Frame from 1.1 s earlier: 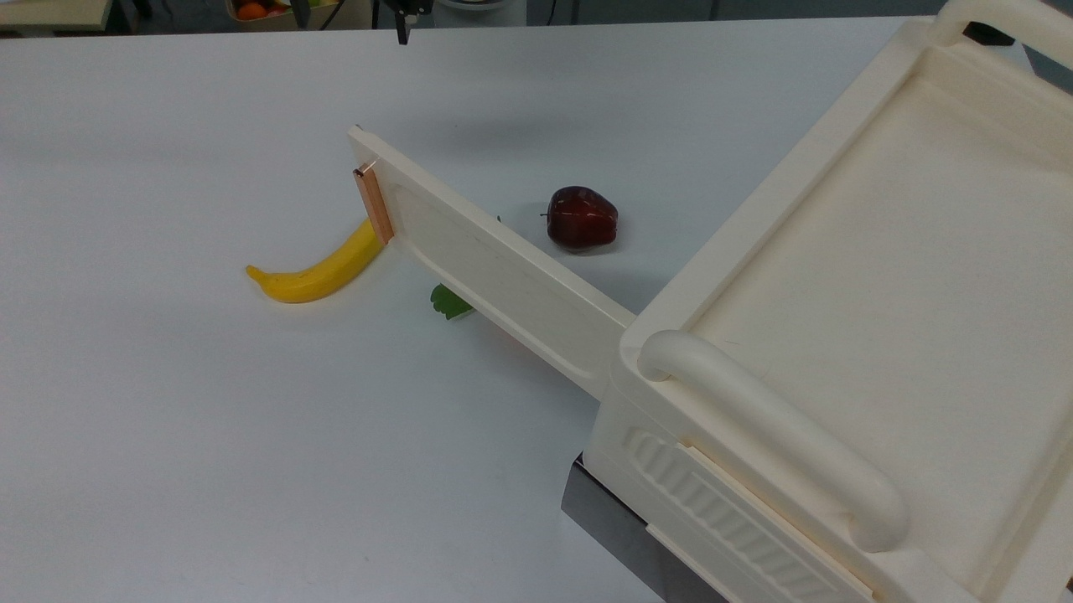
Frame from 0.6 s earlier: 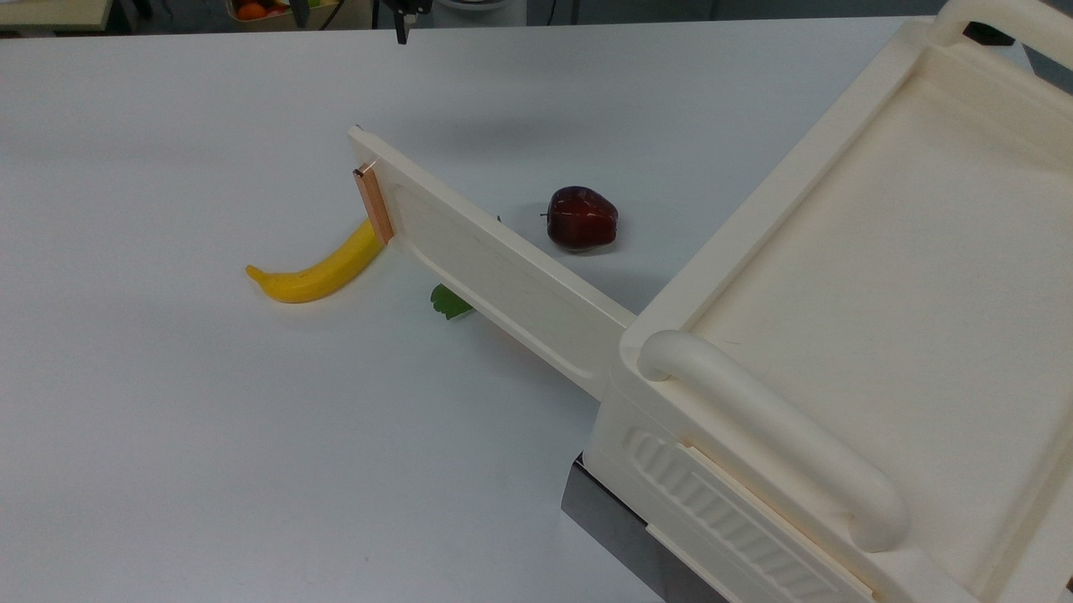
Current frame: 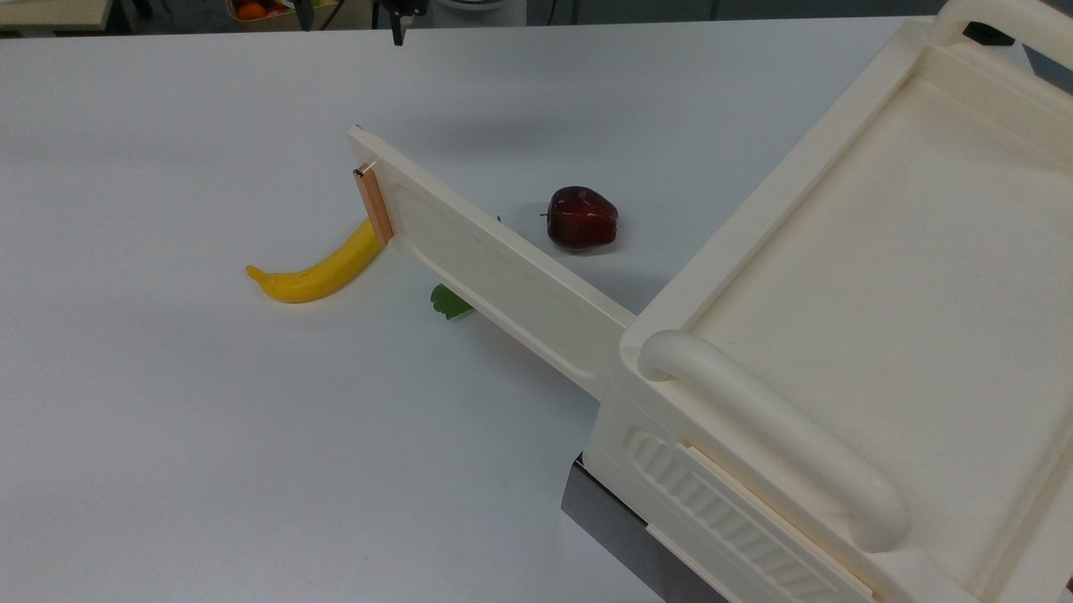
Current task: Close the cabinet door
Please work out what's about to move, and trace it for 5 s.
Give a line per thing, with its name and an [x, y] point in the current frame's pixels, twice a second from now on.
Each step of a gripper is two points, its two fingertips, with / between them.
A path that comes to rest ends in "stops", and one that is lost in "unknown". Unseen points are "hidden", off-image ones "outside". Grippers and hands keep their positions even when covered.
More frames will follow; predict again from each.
white cabinet door with copper handle: [493, 268] [493, 268] [493, 268] [493, 268] [493, 268] [495, 268] [522, 265] [578, 246] [691, 217] [739, 237] [739, 235]
gripper: [313, 30]/[399, 42] [353, 45]/[364, 46] [343, 55]/[344, 55] [295, 86]/[296, 86] [283, 132]/[284, 132] [345, 231]/[345, 231] [427, 230]/[428, 230] [529, 191]/[530, 191] [681, 122]/[682, 121] [697, 120]/[698, 119] [754, 123]/[755, 122]

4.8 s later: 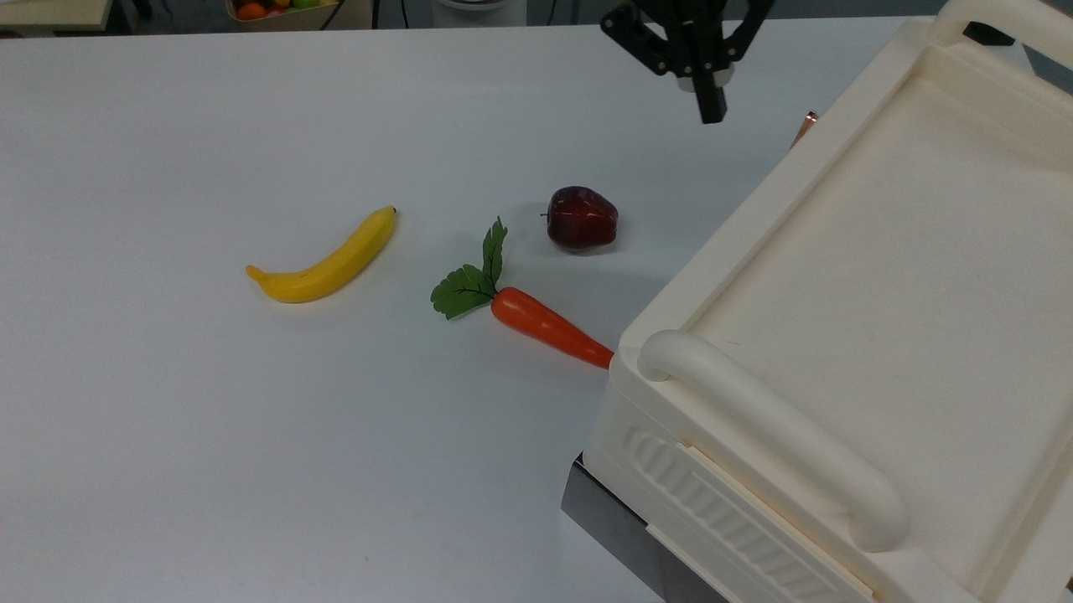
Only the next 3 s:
gripper: [715, 120]/[716, 120] [775, 132]/[776, 132] [804, 138]/[806, 138] [802, 143]/[803, 143] [662, 149]/[663, 149] [467, 112]/[468, 112] [401, 68]/[402, 68]

